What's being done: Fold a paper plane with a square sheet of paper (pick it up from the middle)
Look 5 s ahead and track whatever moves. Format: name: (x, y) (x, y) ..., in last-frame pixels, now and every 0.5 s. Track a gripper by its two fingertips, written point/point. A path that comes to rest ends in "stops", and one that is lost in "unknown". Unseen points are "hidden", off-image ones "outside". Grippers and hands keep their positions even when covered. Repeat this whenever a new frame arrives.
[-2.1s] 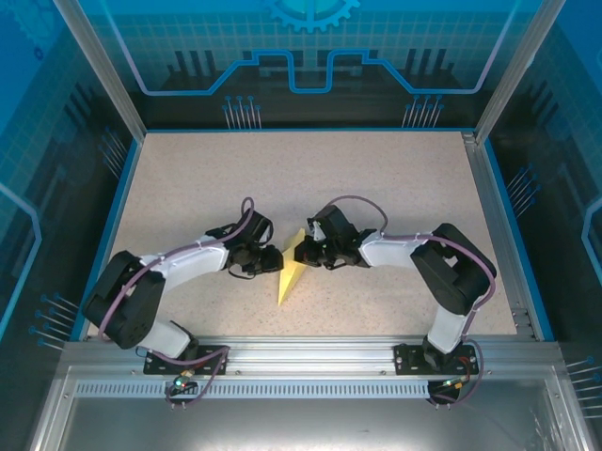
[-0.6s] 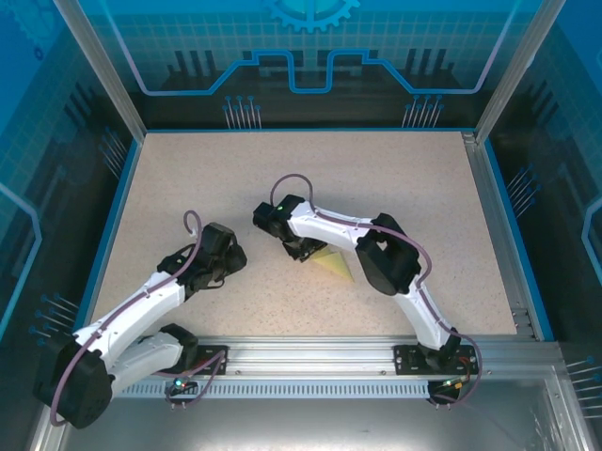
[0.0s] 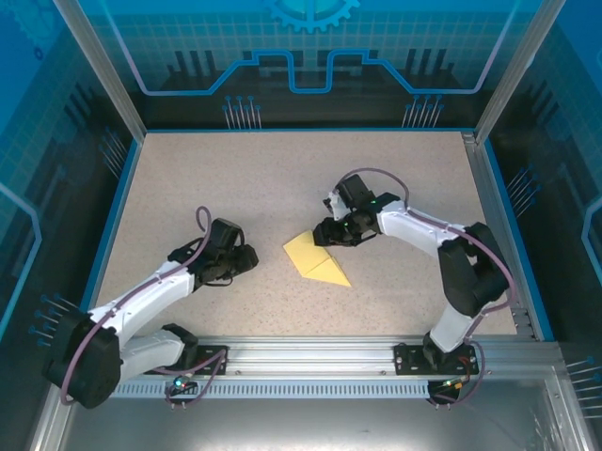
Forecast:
robot's left gripper: (238, 265)/(251, 259) (247, 264)/(260, 258) (247, 263)/(261, 258) (250, 264)/(263, 259) (259, 262)/(272, 257) (275, 259)/(287, 252) (282, 258)/(294, 251) (292, 259)/(304, 251) (299, 258)/(310, 250) (301, 257)/(312, 249) (307, 252)/(316, 245)
robot's right gripper: (316, 243)/(327, 243) (309, 242)/(322, 241) (313, 238)/(314, 238) (323, 236)/(325, 237) (337, 224)/(340, 225) (326, 264)/(327, 264) (332, 264)/(333, 264) stops

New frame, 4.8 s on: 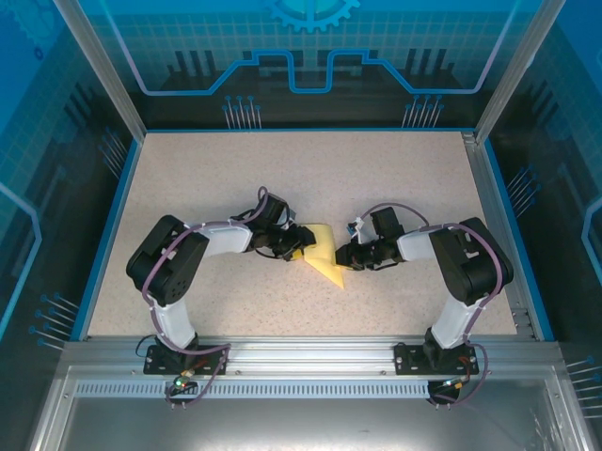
robot's left gripper: (305, 253)/(315, 246) (307, 252)/(317, 245) (306, 252)/(316, 244) (306, 251)/(316, 243) (309, 250)/(317, 244) (313, 246)/(314, 244) (313, 244)/(314, 244) stops
robot's right gripper: (333, 263)/(335, 264) (333, 263)/(335, 264) (333, 263)/(335, 264) (332, 263)/(335, 264) (332, 262)/(335, 263) (332, 262)/(336, 264) (339, 256)/(348, 259) (351, 248)/(363, 247) (320, 277)/(333, 267) (322, 270)/(331, 262) (325, 270)/(330, 266)

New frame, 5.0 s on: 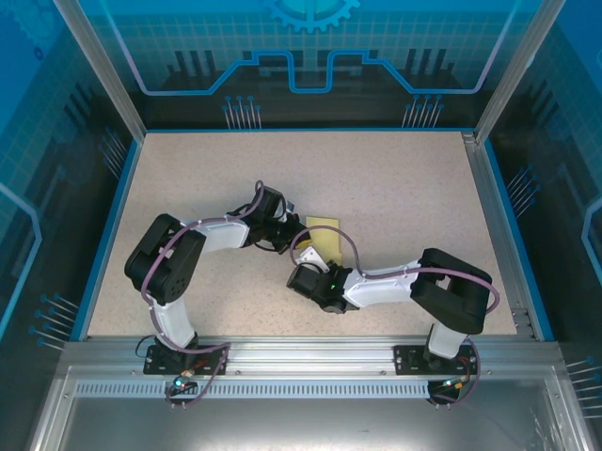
robot's left gripper: (310, 240)/(310, 240) (308, 241)/(312, 237) (303, 246)/(313, 236) (308, 241)/(310, 239) (308, 242)/(308, 242) (307, 243)/(308, 242) (288, 237)/(303, 227) (284, 239)/(300, 230) (285, 243)/(298, 235) (306, 245)/(315, 240) (317, 249)/(326, 245)

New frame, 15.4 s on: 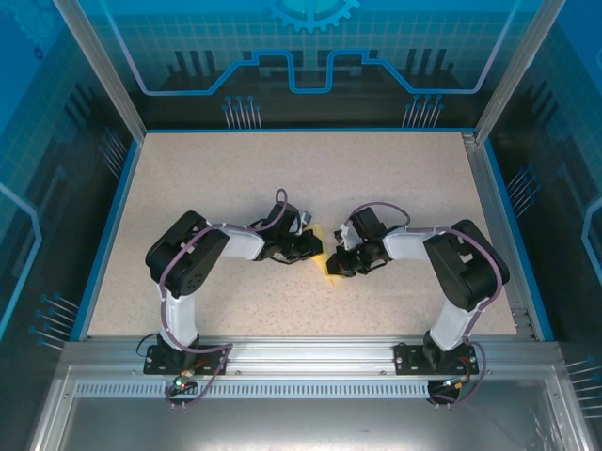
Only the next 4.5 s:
robot's right gripper: (327, 274)/(328, 274) (328, 276)/(330, 276) (327, 273)/(330, 274) (329, 276)/(329, 276) (328, 277)/(329, 277) (327, 280)/(328, 280) (326, 282)/(328, 283) (326, 286)/(328, 286) (329, 289)/(332, 289) (323, 270)/(323, 270)

